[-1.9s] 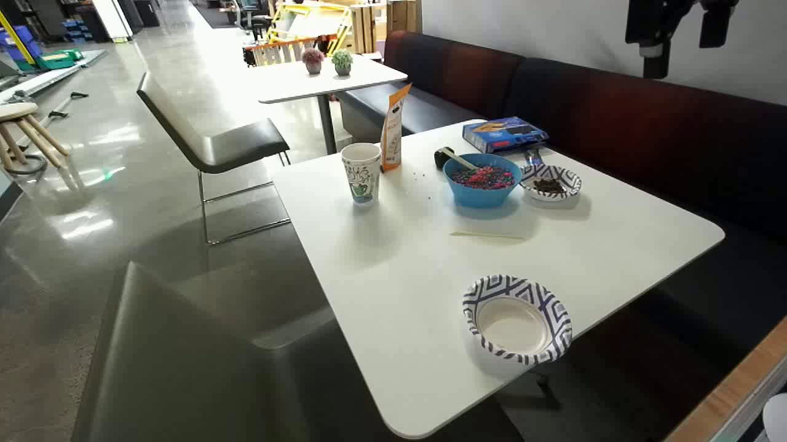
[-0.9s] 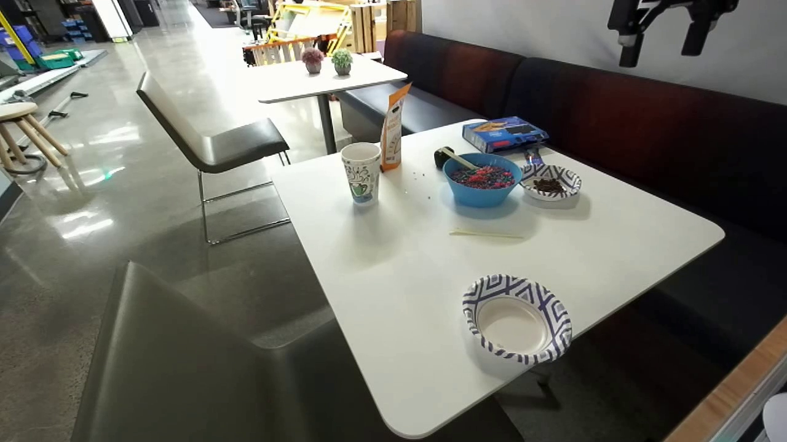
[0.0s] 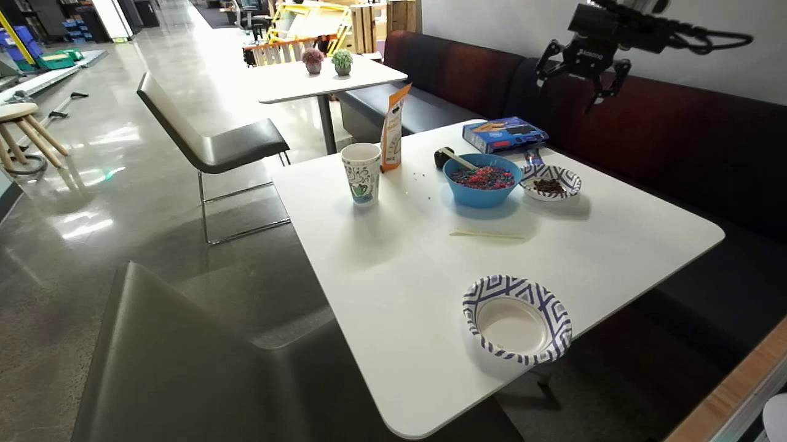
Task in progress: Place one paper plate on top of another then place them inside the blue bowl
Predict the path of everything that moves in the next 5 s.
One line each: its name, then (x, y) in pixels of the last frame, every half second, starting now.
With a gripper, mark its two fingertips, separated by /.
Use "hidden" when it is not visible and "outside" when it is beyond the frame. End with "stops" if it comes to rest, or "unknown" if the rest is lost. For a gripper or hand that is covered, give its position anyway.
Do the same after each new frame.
patterned paper plate with brown food: (550, 183) (550, 183) (550, 183) (550, 183) (550, 183) (550, 182) (555, 179) (554, 177) (577, 180) (602, 199) (613, 229)
gripper: (583, 112)/(540, 100) (567, 150)/(529, 139) (561, 153)/(524, 143) (560, 157)/(523, 148) (553, 165)/(517, 156) (542, 175)/(516, 170) (529, 177)/(520, 175) (526, 173)/(524, 172) (544, 171)/(541, 171) (568, 193)/(565, 193) (571, 226)/(567, 226)

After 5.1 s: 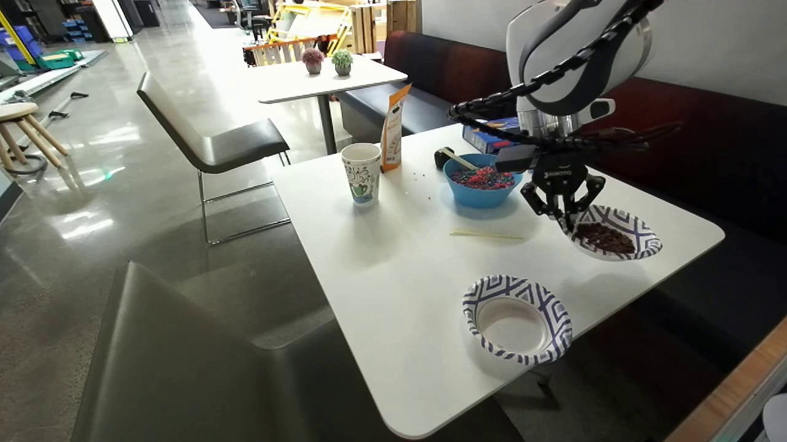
patterned paper plate with brown food: (614, 233) (595, 251) (555, 250) (531, 265) (510, 284) (503, 280) (500, 272) (496, 264) (498, 266) (492, 289) (477, 302)
empty patterned paper plate: (516, 320) (516, 320) (516, 320) (513, 316) (510, 310) (503, 320) (495, 332) (487, 344) stops
gripper: (569, 229)/(566, 229) (550, 246)/(547, 246) (516, 243)/(513, 242) (494, 258)/(491, 258) (476, 277)/(473, 277) (465, 279)/(462, 278) (464, 271)/(462, 271) (468, 255)/(465, 254) (469, 258)/(466, 258) (462, 281)/(459, 281) (449, 294)/(446, 293)

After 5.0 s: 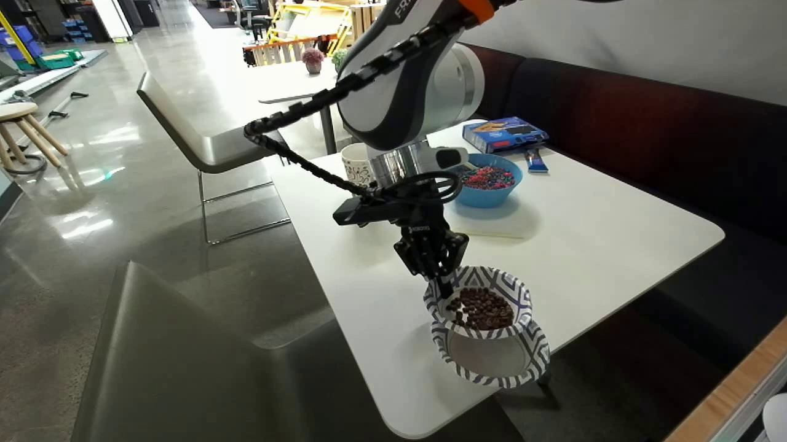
patterned paper plate with brown food: (477, 302) (475, 309) (474, 310) (485, 323) (495, 336) (505, 350) (508, 361) (508, 361) (508, 361) (507, 361) (514, 329)
empty patterned paper plate: (491, 343) (491, 337) (494, 348) (497, 353) (500, 357) (504, 363) (508, 367) (508, 367) (508, 367) (507, 365) (514, 333)
gripper: (449, 294)/(446, 293) (446, 302)/(443, 301) (442, 298)/(439, 298) (445, 295)/(442, 294) (462, 296)/(458, 296) (479, 308)/(463, 308) (492, 302)/(447, 304) (492, 307)/(441, 309) (503, 313)/(451, 316) (500, 319)/(470, 321) (490, 317)/(485, 317)

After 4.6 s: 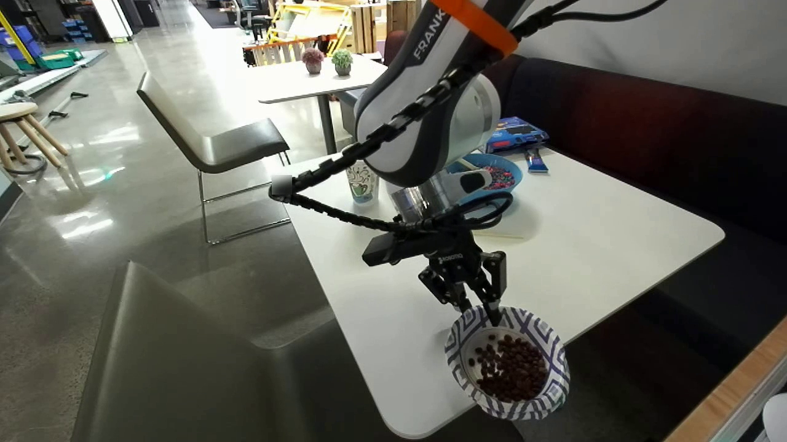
patterned paper plate with brown food: (507, 361) (516, 321) (517, 281) (505, 242) (493, 202) (494, 161) (494, 148) (492, 148) (490, 148) (482, 155) (485, 160)
empty patterned paper plate: (507, 365) (516, 325) (517, 285) (505, 245) (493, 206) (494, 165) (494, 151) (492, 151) (490, 151) (482, 157) (485, 163)
gripper: (498, 320)/(474, 321) (489, 313)/(485, 314) (475, 268)/(471, 269) (458, 230)/(455, 231) (458, 210)/(455, 212) (464, 174)/(461, 176) (475, 150)/(473, 153) (475, 148)/(473, 151) (468, 156)/(466, 158) (459, 164)/(456, 166) (462, 169)/(460, 171)

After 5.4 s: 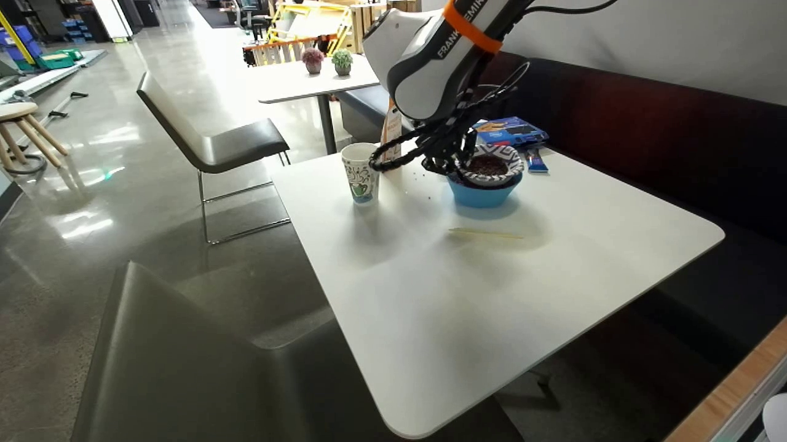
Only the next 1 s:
gripper: (467, 173)/(463, 177) (459, 156)/(437, 174) (444, 140)/(407, 165)

